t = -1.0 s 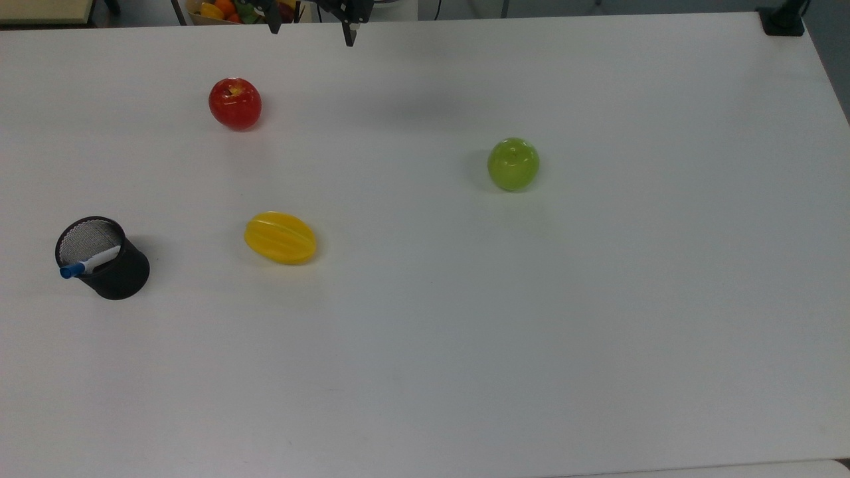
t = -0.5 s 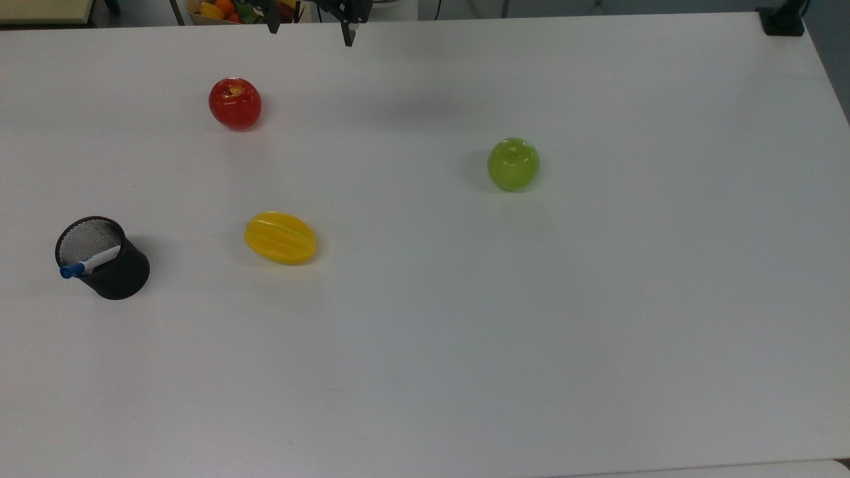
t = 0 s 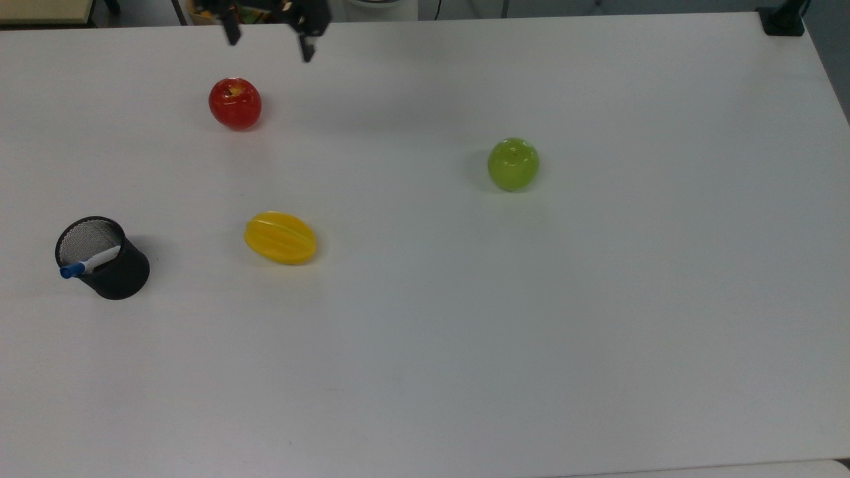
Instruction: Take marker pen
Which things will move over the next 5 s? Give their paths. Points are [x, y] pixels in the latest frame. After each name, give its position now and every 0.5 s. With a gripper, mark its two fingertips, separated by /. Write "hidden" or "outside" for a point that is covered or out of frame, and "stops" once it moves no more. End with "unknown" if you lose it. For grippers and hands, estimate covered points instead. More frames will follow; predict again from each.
blue and white marker pen: [96, 260] [96, 260] [96, 260] [96, 260] [96, 260] [98, 263] [100, 263] [98, 263] [95, 261] [91, 260] [72, 259]
gripper: [241, 42]/[308, 56] [119, 133]/[177, 158] [23, 188]/[73, 218] [2, 217]/[51, 249] [18, 238]/[64, 263] [32, 250]/[70, 270] [43, 257]/[82, 276] [49, 262]/[77, 275] [50, 266]/[71, 276] [54, 269]/[65, 274] [35, 266]/[46, 271]

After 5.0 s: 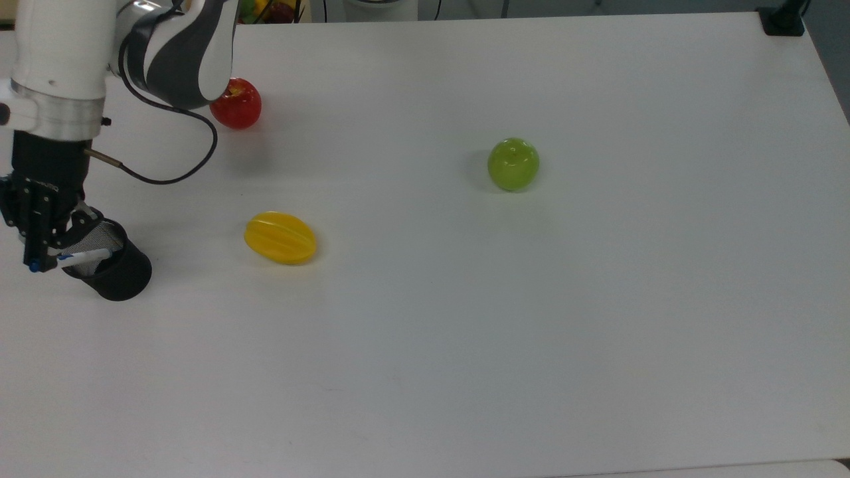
blue and white marker pen: [72, 259] [26, 229] [129, 211] [259, 132] [311, 98] [348, 94] [369, 108] [381, 125] [386, 133] [392, 136] [398, 138]
gripper: [35, 266]/[46, 271] outside [86, 218]/[98, 222] [230, 159]/[241, 160] [298, 132]/[309, 131] [343, 133]/[353, 131] [373, 144]/[383, 142] [384, 163]/[393, 161] [389, 171]/[398, 170] [381, 172]/[404, 168] [367, 171]/[415, 165]

